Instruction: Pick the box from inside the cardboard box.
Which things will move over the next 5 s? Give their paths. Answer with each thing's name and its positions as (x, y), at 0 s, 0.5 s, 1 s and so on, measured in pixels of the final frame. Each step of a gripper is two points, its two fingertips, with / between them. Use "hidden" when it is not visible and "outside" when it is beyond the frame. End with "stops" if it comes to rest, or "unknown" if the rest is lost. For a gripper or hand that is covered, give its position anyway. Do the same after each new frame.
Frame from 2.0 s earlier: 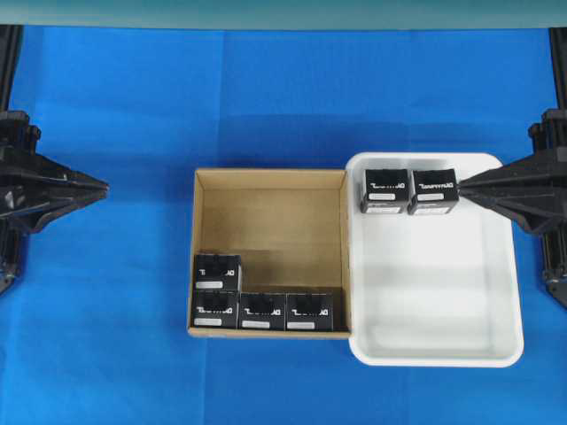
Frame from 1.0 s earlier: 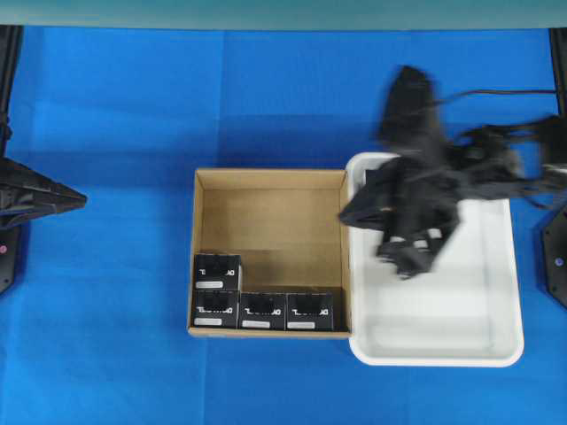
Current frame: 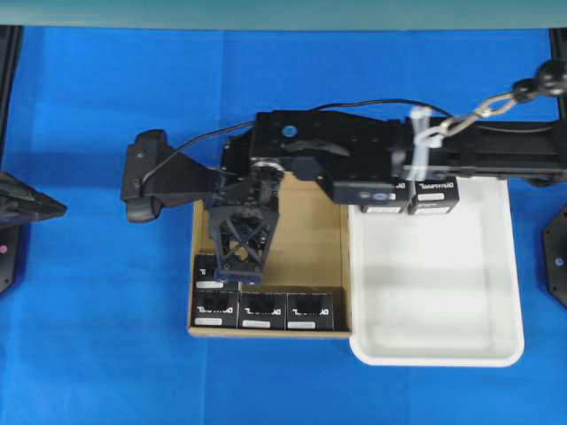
small black box with white label: (217, 273) (217, 273) (217, 273) hidden hidden hidden hidden hidden hidden hidden (222, 225)
robot's right gripper: (224, 238)/(224, 237) (220, 257)/(220, 251) (209, 286)/(213, 229) (206, 296)/(211, 240) (207, 296)/(212, 242) (209, 279)/(215, 225) (212, 250)/(219, 198) (214, 248)/(219, 196) (215, 248)/(221, 196) (208, 215)/(212, 150) (203, 199)/(209, 132)

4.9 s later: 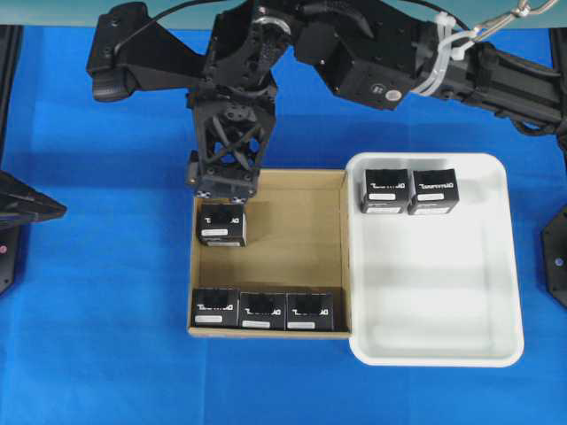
small black box with white label: (222, 225) (222, 225) (222, 225) (222, 225) (222, 225) (221, 225) (228, 205) (272, 156) (345, 136) (415, 142) (418, 212)
robot's right gripper: (202, 198)/(208, 131) (210, 220)/(215, 158) (221, 252)/(223, 196) (220, 249)/(221, 193) (218, 256)/(219, 204) (224, 249)/(223, 216) (220, 228)/(220, 191) (273, 181)/(272, 137) (343, 164)/(343, 116) (439, 176)/(441, 127) (433, 255)/(431, 214)

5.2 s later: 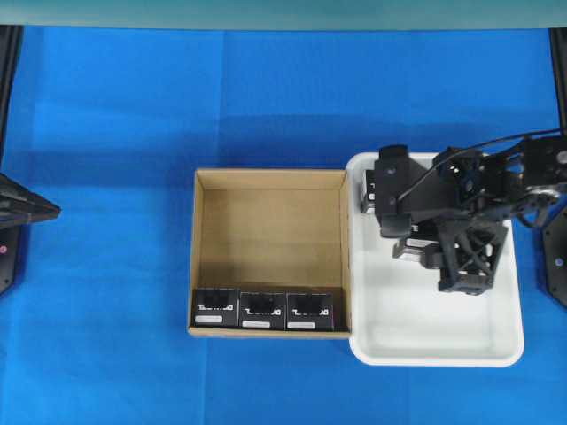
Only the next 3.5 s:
small black box with white label: (420, 239) (402, 242) (391, 240) (388, 238) stops
robot's right gripper: (424, 263)/(421, 223) (403, 269)/(397, 233) (390, 259)/(385, 224) (389, 260)/(384, 226) (388, 258)/(384, 224) (386, 267)/(381, 214) (383, 253)/(380, 195) (386, 248)/(385, 189)

